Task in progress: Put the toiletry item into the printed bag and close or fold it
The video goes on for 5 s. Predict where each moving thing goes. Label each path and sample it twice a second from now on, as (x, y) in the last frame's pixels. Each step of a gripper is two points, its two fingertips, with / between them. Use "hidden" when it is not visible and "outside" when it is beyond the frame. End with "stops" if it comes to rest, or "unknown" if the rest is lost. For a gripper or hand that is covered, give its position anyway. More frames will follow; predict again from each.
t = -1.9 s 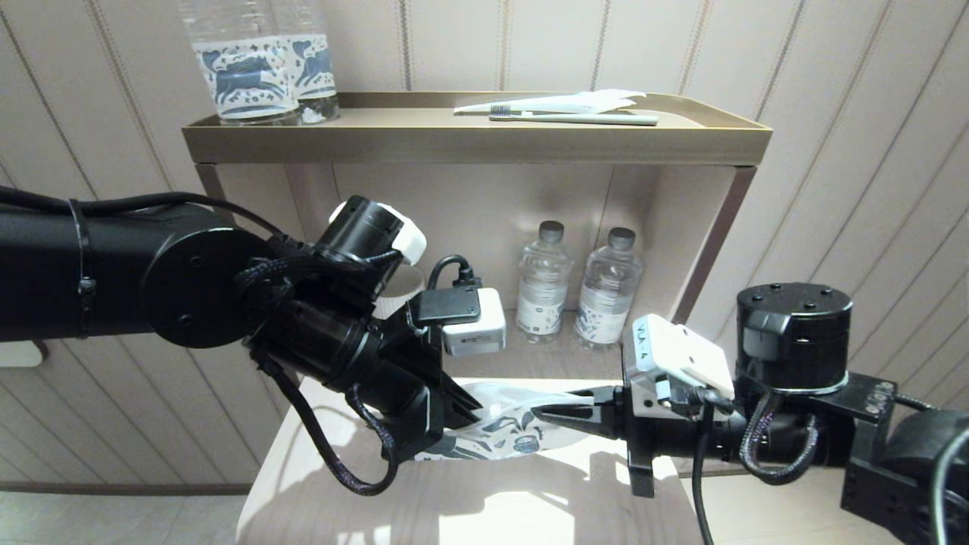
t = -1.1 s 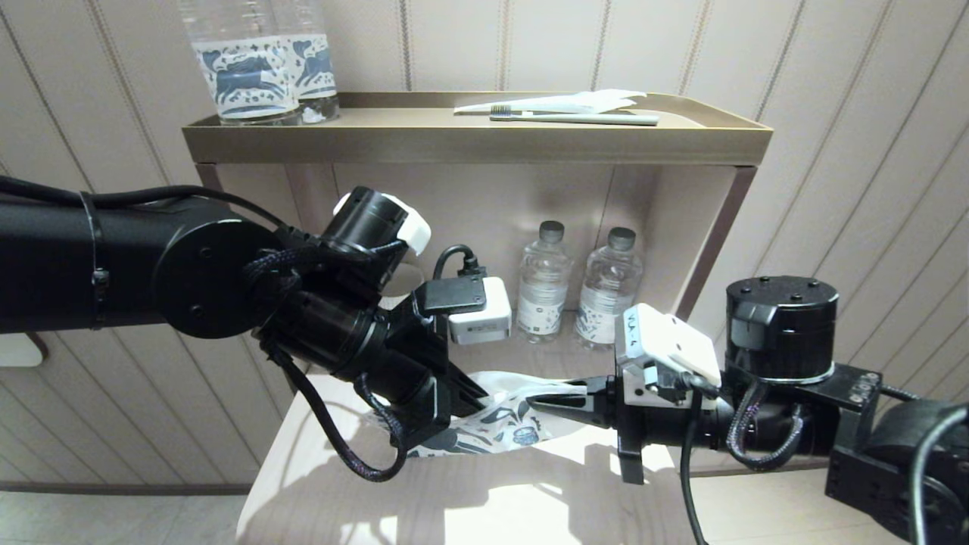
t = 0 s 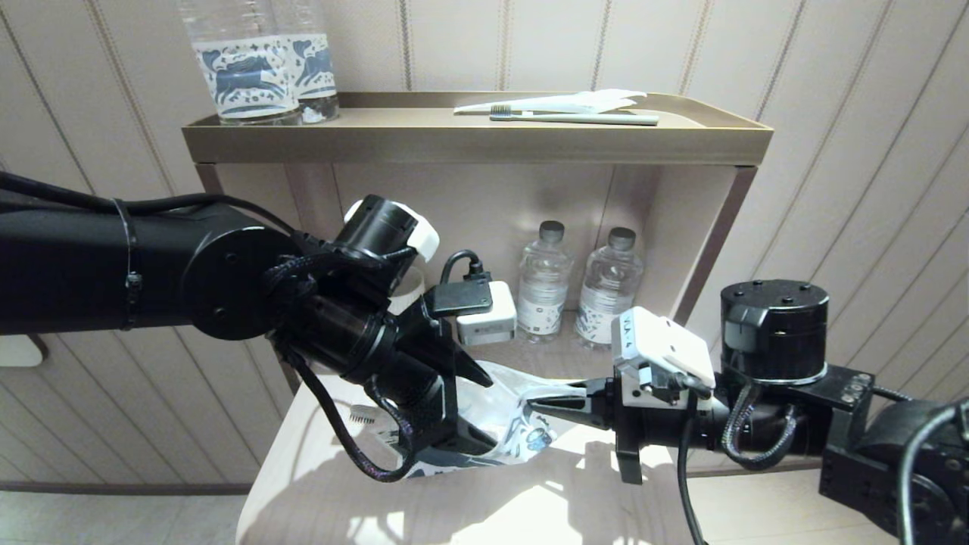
blue and white printed bag: (489, 415) (490, 405) (492, 406) (495, 405) (498, 397) (503, 390) (506, 381) (507, 382) (509, 386) (512, 388) (512, 379)
white toothbrush: (451, 428) (447, 409) (443, 408) (442, 409) (445, 410) (450, 407) (458, 398) (460, 400) (466, 405) (475, 407) (467, 400)
robot's left gripper: (495, 390)/(506, 459) (495, 345)/(521, 425) (500, 334)/(529, 425) (457, 326)/(499, 394) (345, 375)/(347, 376) (338, 370)/(339, 370) (344, 383)/(345, 384) (362, 396)/(364, 397) (383, 407)/(384, 408) (406, 416)/(407, 417) (369, 350)/(370, 350)
robot's right gripper: (529, 405)/(529, 402) (532, 402)/(533, 398) (529, 395)/(529, 392) (530, 397)/(531, 394) (537, 382)/(537, 378) (545, 366)/(546, 363) (549, 357)/(550, 354) (551, 354)/(552, 351) (550, 356)/(551, 353) (550, 353)/(551, 350) (557, 344)/(558, 341)

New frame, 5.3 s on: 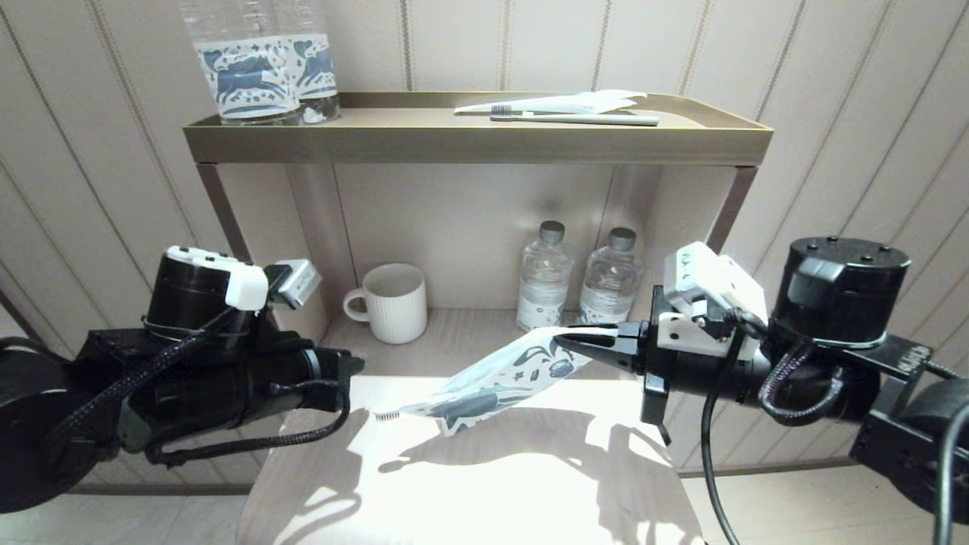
blue and white printed bag: (510, 377) (505, 374) (488, 403) (474, 417) (469, 424) (467, 428) (467, 429) (468, 430) (467, 428) (465, 426) (457, 425)
white toothbrush: (465, 397) (465, 391) (442, 410) (433, 411) (428, 418) (431, 422) (433, 424) (434, 427) (434, 427) (432, 425) (426, 424)
robot's left gripper: (365, 369)/(367, 369) (363, 413)/(364, 413) (360, 416)/(361, 416) (361, 415)/(363, 416) (342, 374)/(343, 374) (344, 351)/(346, 352) (371, 375)/(373, 375) (402, 388)/(403, 389) (406, 371)/(408, 372) (338, 376)/(339, 376) (322, 409)/(324, 409)
robot's right gripper: (555, 339)/(556, 336) (550, 338)/(551, 335) (540, 381)/(541, 378) (527, 417)/(528, 414) (520, 429)/(521, 426) (518, 430)/(519, 427) (518, 430)/(518, 427) (518, 432)/(518, 429) (517, 435)/(518, 432) (518, 423)/(519, 420) (506, 424)/(507, 421)

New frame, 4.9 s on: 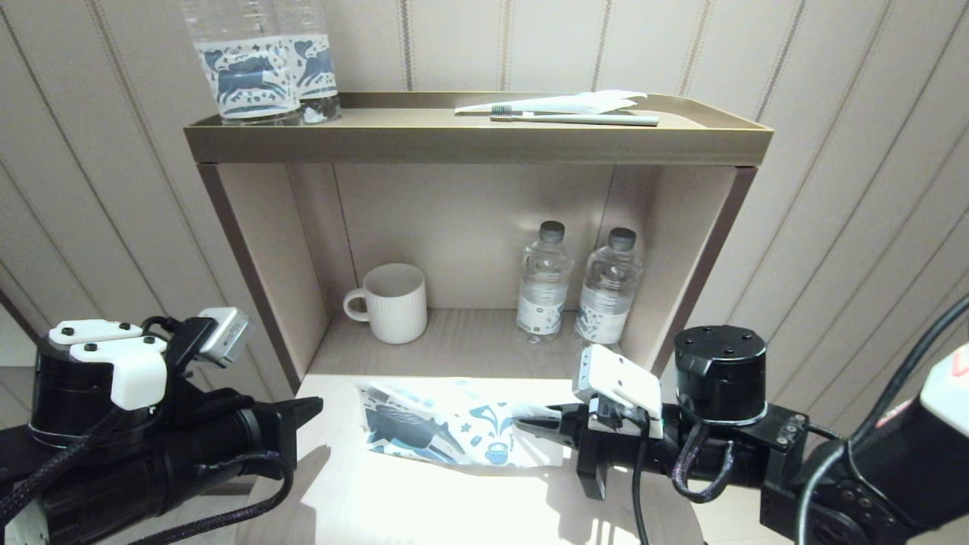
robot's left gripper: (322, 408)/(324, 408) (328, 395)/(329, 395) (350, 405)/(352, 405) (357, 414)/(359, 414) (379, 400)/(381, 401) (414, 427)/(416, 427) (365, 386)/(367, 387) (282, 411)/(284, 411) (294, 456)/(296, 457) (288, 463)/(317, 486) (297, 462)/(331, 532)
robot's right gripper: (513, 423)/(514, 420) (493, 428)/(494, 425) (492, 427)/(493, 424) (492, 428)/(493, 425) (492, 429)/(493, 426) (493, 429)/(493, 426) (495, 422)/(496, 419) (505, 420)/(507, 417) (506, 411)/(507, 408) stops

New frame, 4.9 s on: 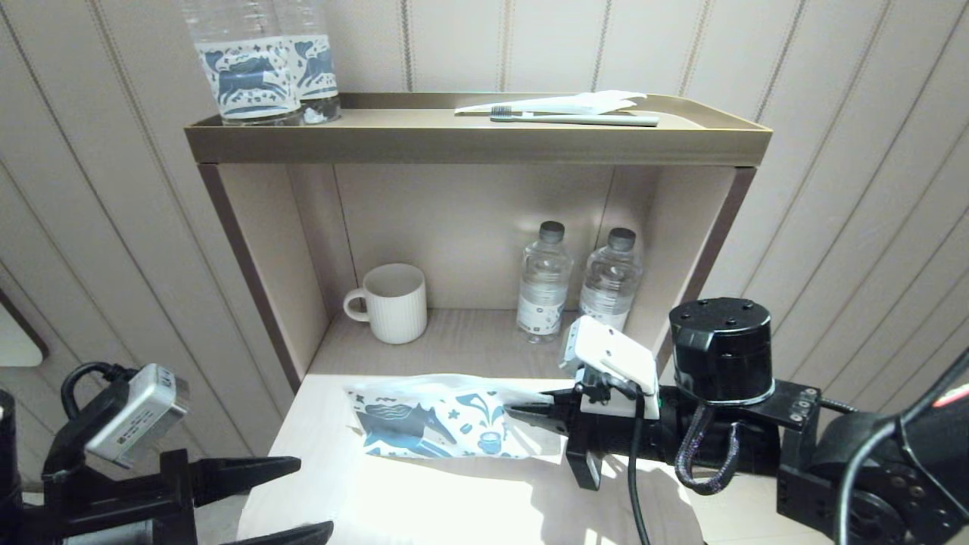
blue and white printed bag: (456, 419) (455, 420) (451, 424) (450, 426) (449, 429) (448, 432) stops
robot's left gripper: (301, 471)/(334, 535) (272, 435)/(302, 509) (301, 420)/(318, 505) (349, 414)/(361, 504) (340, 400)/(353, 482) (347, 382)/(362, 452) (379, 380)/(390, 454) (389, 387)/(399, 463) (390, 386)/(400, 463) (389, 389)/(399, 468) (390, 395)/(399, 470)
robot's right gripper: (505, 411)/(507, 408) (505, 413)/(506, 410) (501, 418)/(502, 415) (497, 426)/(498, 423) (497, 427)/(498, 424) (496, 432)/(497, 428) stops

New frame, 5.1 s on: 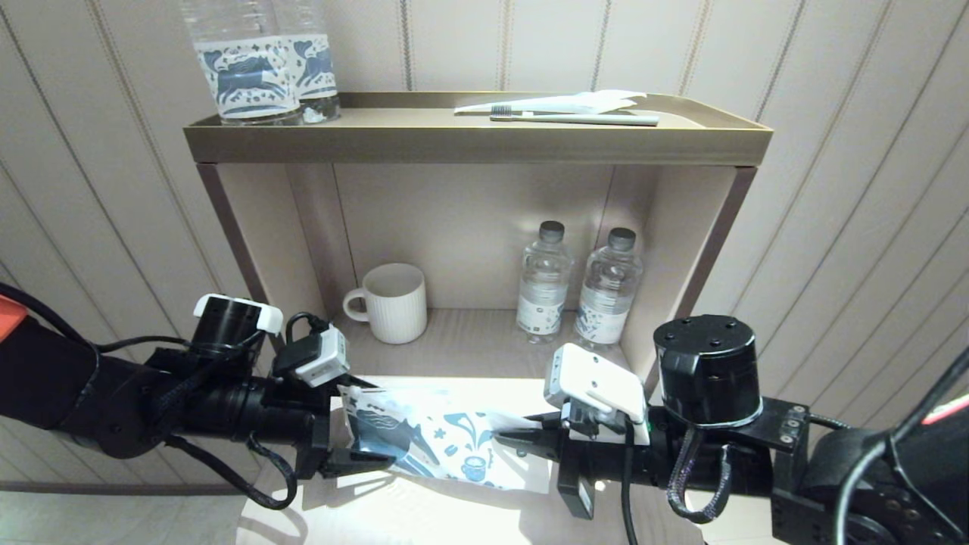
blue and white printed bag: (445, 436) (448, 434) (450, 432) (451, 427) (452, 421) (470, 427) (495, 438) (528, 443) (572, 449) (622, 478) (627, 478)
robot's left gripper: (390, 399)/(399, 466) (395, 427)/(395, 429) (392, 420)/(392, 422) (371, 405)/(372, 406) (373, 405)/(374, 407) (389, 417)/(390, 419) (421, 425)/(421, 427) (452, 439)/(453, 441) (489, 434)/(490, 436) (532, 450)/(533, 452) (538, 450)/(539, 452)
robot's right gripper: (493, 438)/(494, 434) (493, 438)/(494, 434) (496, 434)/(497, 431) (503, 417)/(504, 414) (505, 432)/(516, 404) (492, 433)/(521, 369) (464, 422)/(506, 344) (473, 375)/(491, 343) (496, 372)/(499, 366) (490, 431)/(516, 366) (500, 442)/(530, 360)

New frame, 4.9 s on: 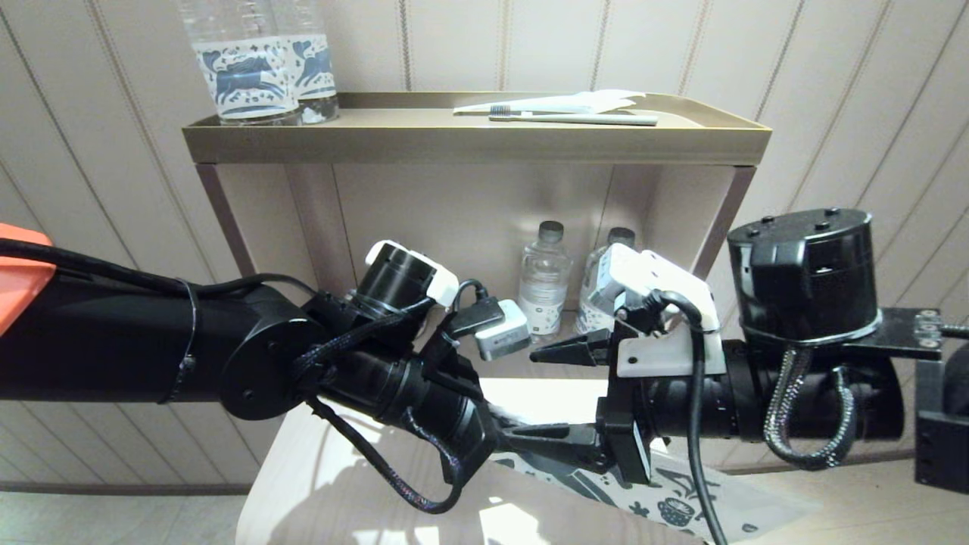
blue and white printed bag: (627, 478) (625, 474) (631, 463) (623, 448) (601, 434) (580, 419) (568, 428) (554, 431) (530, 425) (502, 428) (498, 436)
robot's left gripper: (538, 450)/(539, 452) (539, 449)/(539, 451) (539, 448)/(539, 450) (538, 448)/(539, 450) (533, 447)/(534, 449) (526, 448)/(527, 450) (506, 451)/(507, 453) (486, 458)/(487, 461) (488, 460)/(489, 462) (463, 472)/(463, 474) (454, 457)/(462, 474)
robot's right gripper: (501, 441)/(531, 360) (484, 442)/(519, 358) (492, 422)/(511, 377) (502, 402)/(504, 397) (524, 389)/(526, 383) (588, 388)/(590, 383) (663, 396)/(665, 391) (694, 401)/(696, 396) (680, 422)/(694, 381) (687, 437)/(709, 369) (687, 450)/(711, 370)

